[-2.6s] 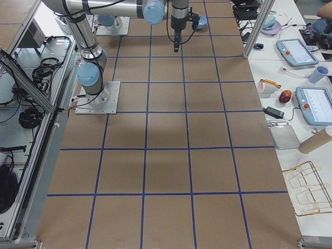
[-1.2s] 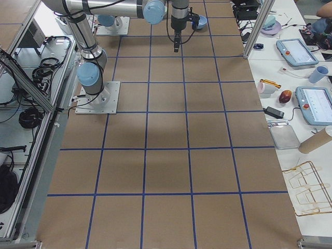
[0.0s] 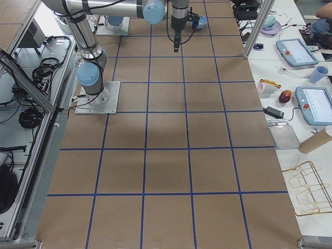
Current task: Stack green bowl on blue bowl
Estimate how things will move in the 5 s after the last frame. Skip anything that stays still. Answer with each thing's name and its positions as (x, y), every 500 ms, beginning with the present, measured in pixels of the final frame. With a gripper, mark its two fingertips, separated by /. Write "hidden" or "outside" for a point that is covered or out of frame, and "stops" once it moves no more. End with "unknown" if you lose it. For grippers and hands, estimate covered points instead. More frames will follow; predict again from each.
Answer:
robot's left gripper: outside outside (158, 2)/(157, 6) (156, 6)/(155, 10) (155, 9)/(155, 13) (155, 10)/(155, 14) stops

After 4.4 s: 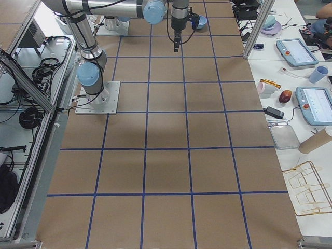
green bowl: hidden hidden hidden hidden hidden hidden (197, 6) (200, 7) (201, 10) (201, 14) (200, 18)
robot's left gripper: (156, 13)/(156, 14) (156, 13)/(156, 13) (158, 11)/(158, 11) (160, 7)/(160, 7) (168, 1)/(168, 1) (179, 1)/(179, 1) (189, 8)/(189, 8) (195, 10)/(195, 10) (195, 12)/(196, 12) stops

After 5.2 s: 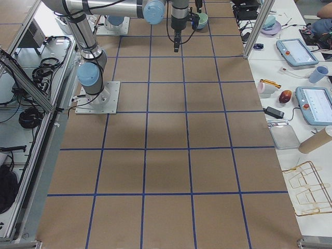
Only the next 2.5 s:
robot's left gripper: (194, 13)/(196, 14) (193, 5)/(196, 7) outside/(189, 0) outside outside outside

